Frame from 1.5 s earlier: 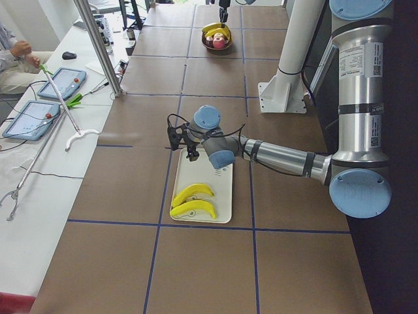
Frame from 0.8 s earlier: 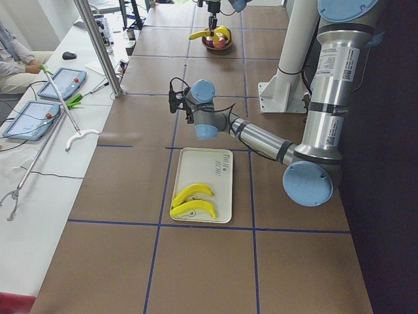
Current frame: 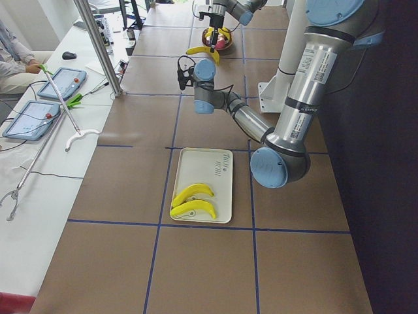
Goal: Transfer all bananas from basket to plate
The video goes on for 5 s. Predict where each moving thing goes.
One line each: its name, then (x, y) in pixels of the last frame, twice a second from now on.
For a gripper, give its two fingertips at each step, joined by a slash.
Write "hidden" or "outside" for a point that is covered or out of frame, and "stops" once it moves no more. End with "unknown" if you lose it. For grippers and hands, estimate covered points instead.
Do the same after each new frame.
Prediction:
yellow banana: (203, 53) hidden hidden hidden (212, 71) (212, 71) (208, 85) (205, 99) (202, 128) (199, 145) (196, 161)
robot's left gripper: (202, 86)/(199, 68) (207, 77)/(204, 60) (209, 76)/(206, 59) (209, 75)/(207, 61) (209, 72)/(207, 64) (207, 71)/(205, 66) (206, 76)/(204, 71) (204, 98)/(202, 93) (199, 130)/(196, 125) (195, 156)/(191, 152) (191, 170)/(187, 166)
robot's right gripper: (213, 57)/(212, 57) (215, 64)/(214, 64) (216, 70)/(215, 70) (217, 71)/(216, 71) (218, 71)/(217, 71) (219, 69)/(217, 69) (218, 65)/(216, 65) (213, 59)/(212, 58) (208, 54)/(207, 51) (213, 48)/(211, 43) (213, 48)/(211, 43)

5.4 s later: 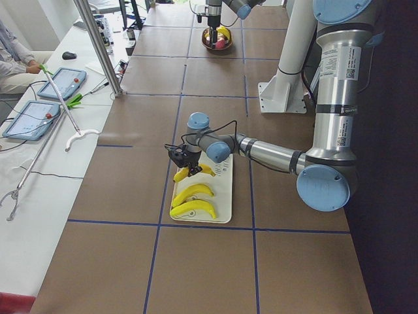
robot's left gripper: (190, 176)/(186, 172) (192, 179)/(185, 169) (198, 164)/(190, 149) (204, 143)/(198, 127) (206, 140)/(201, 124) stops
robot's right gripper: (213, 48)/(211, 43) (213, 48)/(211, 43) (214, 45)/(212, 41) (219, 35)/(215, 29) (224, 30)/(219, 24) (223, 32)/(219, 26) (224, 30)/(221, 24) (224, 30)/(223, 24) (226, 31)/(225, 25) (227, 33)/(226, 28) (227, 35)/(226, 30)

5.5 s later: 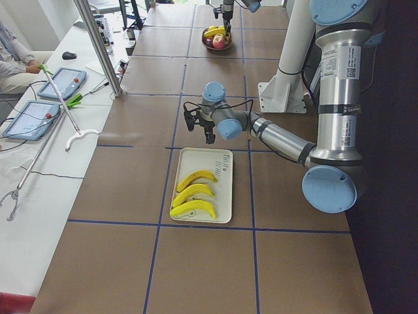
yellow banana: (217, 32) (217, 30) (216, 29) (214, 29) (212, 30) (209, 35) (205, 39) (202, 44) hidden hidden hidden
robot's left gripper: (208, 142)/(202, 126) (208, 142)/(202, 126) (208, 141)/(203, 125) (208, 140)/(203, 124) (208, 141)/(202, 125) (207, 140)/(202, 124) (204, 125)/(200, 108) (204, 104)/(200, 88) (203, 88)/(196, 73) (203, 80)/(194, 66) (206, 76)/(196, 63)
robot's right gripper: (227, 35)/(226, 31) (228, 32)/(227, 29) (227, 28)/(225, 26) (224, 25)/(223, 23) (221, 27)/(220, 25) (218, 22)/(217, 20) (213, 28)/(212, 27) (211, 45)/(210, 45) (211, 57)/(211, 57) (216, 62)/(214, 62) (219, 64)/(218, 64)

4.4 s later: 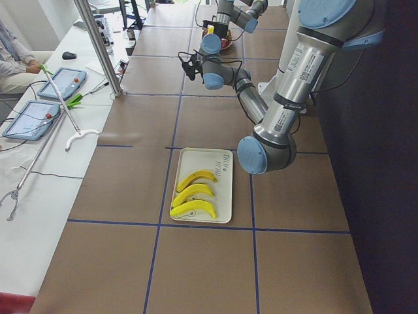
yellow banana: hidden hidden hidden (204, 70) (204, 71) (203, 72) (202, 81) (200, 103) (199, 127) (197, 143) (196, 157)
robot's left gripper: (203, 82)/(194, 68) (205, 77)/(195, 63) (209, 75)/(200, 61) (210, 75)/(201, 62) (208, 73)/(202, 65) (206, 72)/(203, 67) (204, 78)/(201, 73) (200, 101)/(196, 97) (199, 130)/(196, 126) (196, 154)/(193, 150) (196, 166)/(192, 161)
robot's right gripper: (214, 61)/(213, 61) (218, 64)/(217, 64) (220, 64)/(219, 64) (221, 64)/(219, 64) (221, 64)/(220, 65) (222, 63)/(219, 63) (222, 61)/(218, 62) (218, 58)/(216, 58) (213, 56)/(213, 52) (215, 53)/(213, 48) (215, 53)/(213, 48)

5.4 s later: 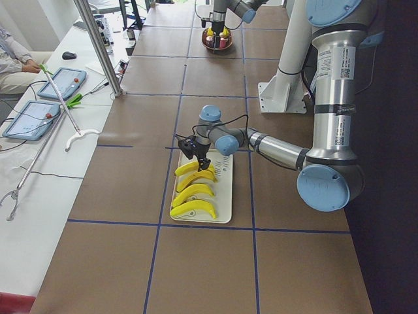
robot's left gripper: (200, 170)/(191, 159) (202, 174)/(196, 158) (196, 196)/(199, 177) (199, 215)/(206, 194) (204, 217)/(209, 194) (206, 223)/(210, 199) (203, 223)/(209, 200) (206, 225)/(211, 202) stops
robot's right gripper: (215, 53)/(214, 47) (213, 44)/(211, 39) (211, 29)/(208, 23) (211, 14)/(206, 8) (213, 1)/outside outside stops

